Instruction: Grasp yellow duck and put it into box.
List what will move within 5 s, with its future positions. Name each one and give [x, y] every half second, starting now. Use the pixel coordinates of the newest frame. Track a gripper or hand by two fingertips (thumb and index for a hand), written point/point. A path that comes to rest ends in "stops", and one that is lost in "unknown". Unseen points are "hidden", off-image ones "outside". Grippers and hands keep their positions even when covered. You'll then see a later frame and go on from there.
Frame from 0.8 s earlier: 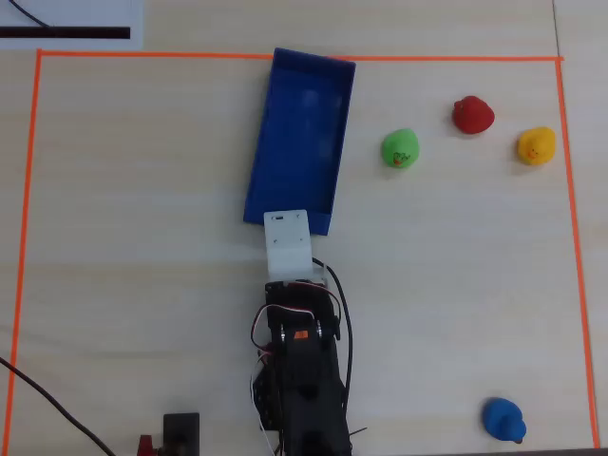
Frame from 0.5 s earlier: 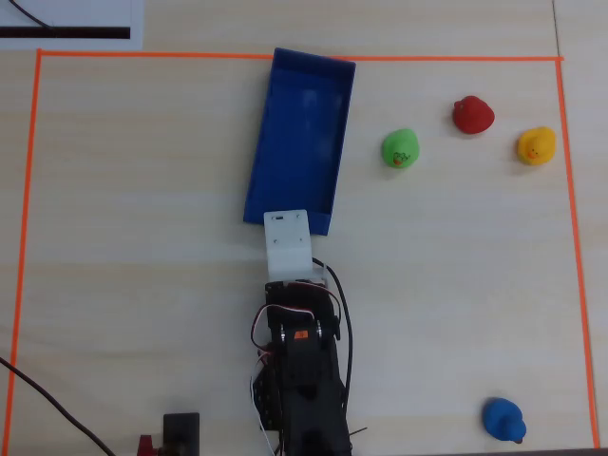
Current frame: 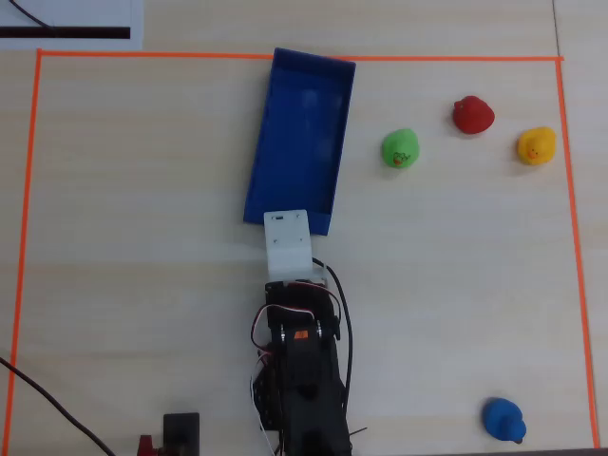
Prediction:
human hand: outside outside outside outside outside outside outside outside outside [14, 239]/[10, 191] [30, 221]/[23, 176]
gripper: [294, 284]/[287, 285] [294, 284]/[287, 285] [294, 284]/[287, 285] [294, 284]/[288, 285] [303, 220]/[303, 220] [443, 103]/[443, 103] [577, 180]/[570, 155] [546, 175]/[518, 140] [542, 177]/[510, 146] [545, 172]/[513, 143] [552, 162]/[521, 133]

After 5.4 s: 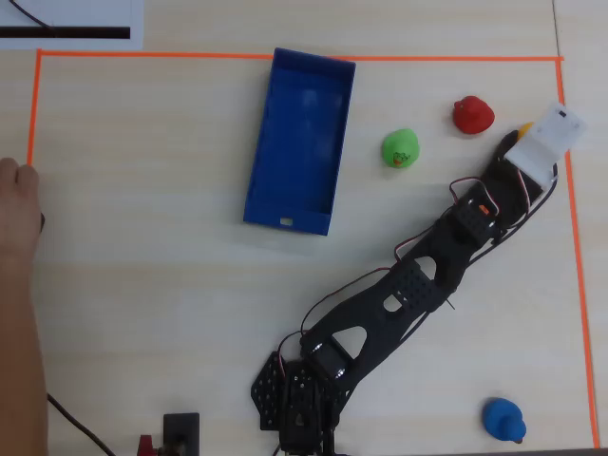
yellow rubber duck: [535, 140] hidden hidden hidden hidden hidden [314, 88] stops
human hand: [35, 210]/[28, 169] [24, 228]/[15, 185] outside outside outside outside outside outside outside outside outside
gripper: [547, 152]/[525, 134] [542, 148]/[538, 144] [579, 128]/[577, 122] [368, 120]/[363, 117] [278, 153]/[272, 152] [312, 128]/[301, 124] [356, 69]/[340, 64] [336, 150]/[336, 150] [285, 277]/[285, 277] [296, 285]/[296, 285] [297, 285]/[292, 285]

